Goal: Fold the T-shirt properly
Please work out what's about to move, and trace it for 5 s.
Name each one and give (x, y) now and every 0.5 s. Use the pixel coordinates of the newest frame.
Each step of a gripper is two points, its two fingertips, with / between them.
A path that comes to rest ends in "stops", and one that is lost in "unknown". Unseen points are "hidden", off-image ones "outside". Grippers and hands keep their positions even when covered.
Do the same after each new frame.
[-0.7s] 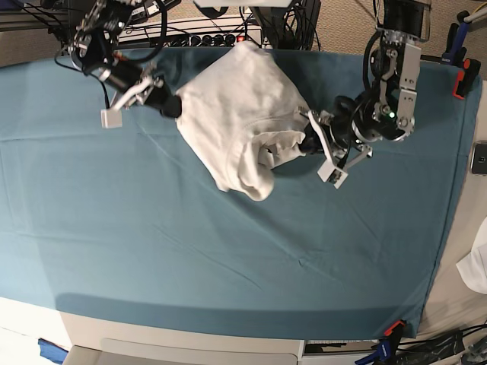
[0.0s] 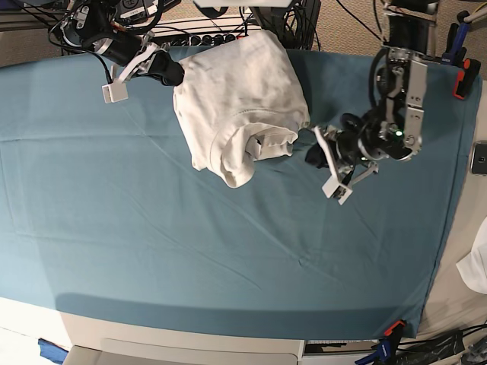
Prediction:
white T-shirt: (240, 105) (240, 106) (239, 106) (238, 107) (237, 107) (235, 106) (239, 124) (248, 126) stops
robot's left gripper: (310, 168)/(309, 167) (320, 140)/(306, 128) (282, 142)/(269, 132) (287, 152)/(273, 142) (293, 161)/(279, 150) (273, 142)/(267, 137) (275, 172)/(271, 169) (278, 176)/(275, 173) (284, 183)/(275, 176) (293, 200)/(282, 193) (328, 217)/(317, 211)
robot's right gripper: (186, 73)/(184, 74) (185, 74)/(184, 75) (185, 75)/(184, 76) (185, 76)/(183, 77) (185, 76)/(183, 77) (185, 76)/(183, 77) (193, 79)/(191, 79) (211, 75)/(209, 75) (204, 72)/(202, 72) (204, 68)/(195, 69) (176, 105)/(166, 107)

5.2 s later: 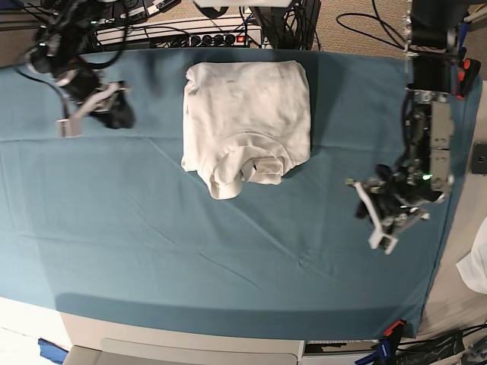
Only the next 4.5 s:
robot's left gripper: (365, 223)/(353, 218) (399, 145)/(389, 141) (383, 54)/(376, 48) (359, 6)/(353, 2) outside outside (379, 11)/(369, 9) (336, 13)/(326, 12) (324, 13)/(320, 13) (309, 12)/(307, 12)
robot's right gripper: (142, 116)/(131, 118) (83, 92)/(71, 93) (95, 63)/(85, 65) (107, 33)/(96, 35) outside outside (130, 2)/(120, 0) (158, 14)/(148, 11) (159, 15)/(154, 14) (179, 13)/(178, 13)

